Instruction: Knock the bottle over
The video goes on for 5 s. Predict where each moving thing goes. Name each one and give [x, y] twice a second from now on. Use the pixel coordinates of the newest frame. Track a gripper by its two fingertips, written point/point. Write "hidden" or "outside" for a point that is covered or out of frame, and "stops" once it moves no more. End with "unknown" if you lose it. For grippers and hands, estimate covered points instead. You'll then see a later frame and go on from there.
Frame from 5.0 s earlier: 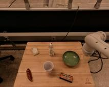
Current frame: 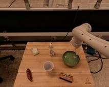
robot's right gripper: [77, 55]/[70, 44] [76, 54]/[69, 44] [75, 53]/[67, 44] [75, 53]/[66, 44] [74, 52]/[65, 43] [74, 51]/[65, 43] [73, 51]/[64, 43] [73, 51]/[63, 43] [72, 50]/[63, 43] [72, 50]/[62, 43] [71, 50]/[61, 43]

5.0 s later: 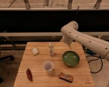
robot's right gripper: [71, 50]/[61, 43] [70, 50]/[60, 43] [69, 50]/[59, 44] [68, 50]/[58, 44] [68, 50]/[58, 44] [67, 50]/[57, 44] [66, 50]/[56, 44] [65, 49]/[56, 45] [64, 49]/[57, 45] [60, 47]/[59, 47] [58, 47]/[57, 46]

